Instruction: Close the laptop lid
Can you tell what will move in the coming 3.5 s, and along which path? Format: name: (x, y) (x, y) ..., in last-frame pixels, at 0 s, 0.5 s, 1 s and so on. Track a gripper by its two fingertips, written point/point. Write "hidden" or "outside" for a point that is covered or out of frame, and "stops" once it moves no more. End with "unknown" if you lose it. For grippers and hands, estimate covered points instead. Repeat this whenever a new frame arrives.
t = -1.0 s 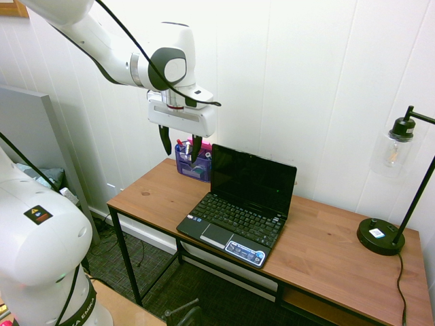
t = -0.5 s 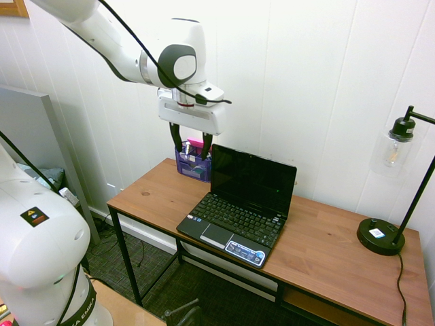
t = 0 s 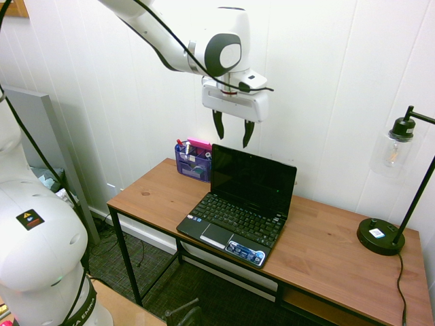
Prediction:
gripper: (245, 146)/(223, 137) (264, 144)/(244, 136) (265, 155)/(247, 146) (261, 161)/(245, 153) (257, 163)/(249, 159) (254, 163)/(252, 161) (247, 166)/(247, 166) (236, 179)/(236, 179)

